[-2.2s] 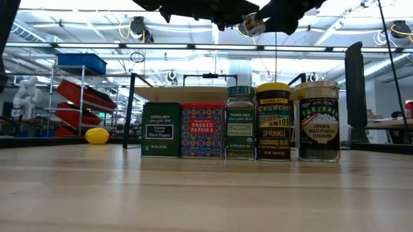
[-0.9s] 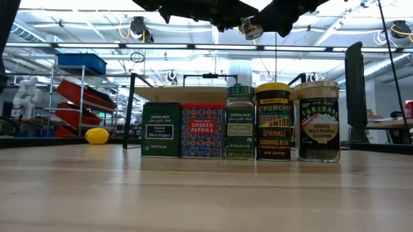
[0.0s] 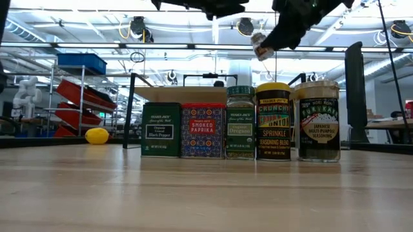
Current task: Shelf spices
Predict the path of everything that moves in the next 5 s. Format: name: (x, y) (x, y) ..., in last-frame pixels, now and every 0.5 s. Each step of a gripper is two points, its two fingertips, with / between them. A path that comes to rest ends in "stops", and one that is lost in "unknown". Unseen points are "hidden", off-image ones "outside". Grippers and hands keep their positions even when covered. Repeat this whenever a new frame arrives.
small glass spice jar: (262, 46) (265, 56) (266, 77) (269, 80) (273, 83) (276, 84) (278, 85) stops
robot's left gripper: (245, 7)/outside (232, 5)/outside outside (233, 0)/outside (232, 0)/outside (232, 0)/outside (232, 0)/outside (232, 0)/outside (208, 27)/(199, 8) (177, 59)/(168, 52) (166, 94)/(156, 93)
robot's right gripper: (262, 47)/(262, 51) (265, 56)/(264, 60) (266, 76)/(266, 79) (270, 83)/(270, 87) (273, 85)/(274, 89) (279, 84)/(280, 88) (280, 84)/(280, 88) (286, 74)/(287, 78) (304, 29)/(302, 41) outside/(290, 6) (291, 4)/(283, 19)

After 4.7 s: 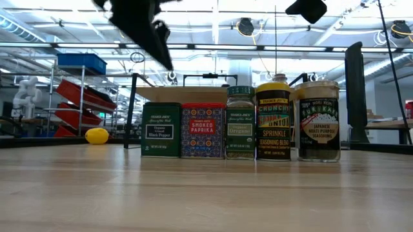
green black pepper tin: (161, 130) (161, 130) (161, 130) (161, 130) (161, 130) (160, 121) (158, 111) (156, 101) (177, 48) (190, 30) (195, 31)
robot's left gripper: (173, 69)/(164, 62) (169, 97)/(159, 99) (169, 103)/(159, 104) (168, 117)/(157, 120) (169, 116)/(163, 119) (167, 117)/(161, 118) (167, 117)/(161, 118) (162, 91)/(157, 89) (181, 38)/(178, 31) (189, 23)/(188, 15) (192, 28)/(192, 20)
robot's right gripper: outside/(287, 12) (289, 4)/(281, 18) (290, 4)/(281, 18) (290, 4)/(281, 18) (290, 5)/(281, 18) (290, 5)/(281, 19) (291, 6)/(281, 19) (290, 6)/(281, 19) (255, 16)/(252, 26) (227, 24)/(225, 34) (221, 13)/(218, 32)

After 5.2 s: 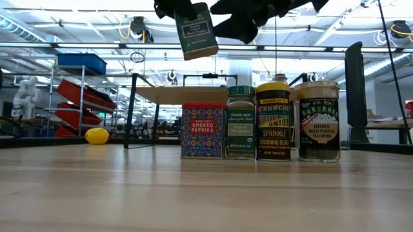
green black pepper tin: (196, 31) (200, 31) (200, 32) (208, 35) (216, 39) (225, 46) (235, 58) (245, 71) (252, 78) (256, 79) (259, 80)
robot's left gripper: (195, 26)/(195, 19) (198, 26)/(199, 19) (198, 26)/(198, 19) (200, 24)/(201, 13) outside outside (188, 10)/(193, 1) stops
robot's right gripper: (212, 12)/(209, 32) (203, 16)/(201, 35) (201, 19)/(200, 31) (200, 24)/(200, 30) (207, 32)/(207, 37) (233, 37)/(233, 40) (245, 54)/(245, 57) (247, 71)/(247, 74) (251, 75)/(251, 78) (256, 80)/(256, 83) (260, 73)/(260, 76)

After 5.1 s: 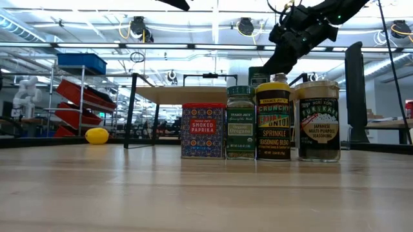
red and blue smoked paprika tin: (203, 131) (203, 131) (203, 131) (203, 131) (203, 131) (203, 131) (203, 131) (203, 131) (190, 111) (188, 81) (186, 50)
robot's left gripper: (189, 9)/outside (189, 9)/outside (176, 58)/(172, 47) (186, 67)/(180, 55) (198, 101)/(195, 101) (202, 115)/(199, 115) (206, 118)/(203, 118) (205, 118)/(202, 119) (193, 102)/(189, 100) (187, 43)/(185, 34) (184, 33)/(182, 24)
robot's right gripper: (261, 71)/(260, 75) (270, 55)/(270, 59) outside/(284, 9) (280, 19)/(273, 29) (274, 19)/(267, 29) (272, 17)/(265, 27) (272, 17)/(265, 27) (272, 17)/(265, 27) (264, 11)/(258, 22) (222, 33)/(221, 43) (201, 22)/(201, 40)

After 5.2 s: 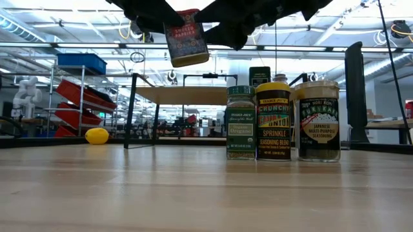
red and blue smoked paprika tin: (186, 38) (188, 36) (187, 36) (189, 40) (198, 38) (211, 44) (225, 52) (228, 64) (225, 66) (222, 52) (219, 35)
robot's left gripper: (184, 33)/(183, 24) (185, 31)/(185, 21) (185, 32)/(184, 22) (185, 28)/(185, 15) (175, 15)/(176, 2) (168, 10)/outside (168, 10)/outside (168, 10)/outside (168, 10)/outside (174, 5)/outside (193, 22)/(198, 12)
robot's right gripper: (197, 21)/(197, 39) (189, 24)/(191, 39) (189, 25)/(190, 35) (190, 29)/(191, 39) (197, 29)/(198, 38) (216, 34)/(218, 40) (229, 46)/(230, 52) (228, 59)/(228, 63) (226, 63)/(227, 66) (223, 46)/(223, 51) (220, 24)/(218, 31)

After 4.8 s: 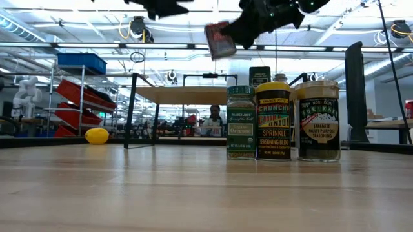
red and blue smoked paprika tin: (220, 41) (217, 26) (216, 23) (216, 22) (216, 22) (217, 23) (217, 26) (217, 33) (217, 37) stops
robot's left gripper: (188, 9)/outside (202, 34)/(207, 26) (208, 40)/(215, 33) (208, 39)/(215, 33) (210, 38)/(214, 32) (210, 39)/(214, 34) (209, 42)/(213, 37) (208, 50)/(211, 45) stops
robot's right gripper: (221, 33)/(220, 39) (219, 17)/(217, 25) (217, 13)/(215, 21) (217, 12)/(214, 20) (217, 12)/(214, 20) (218, 15)/(215, 24) (221, 13)/(218, 22) (227, 16)/(221, 30) (223, 18)/(219, 30) (221, 23)/(217, 32) (221, 22)/(218, 31)

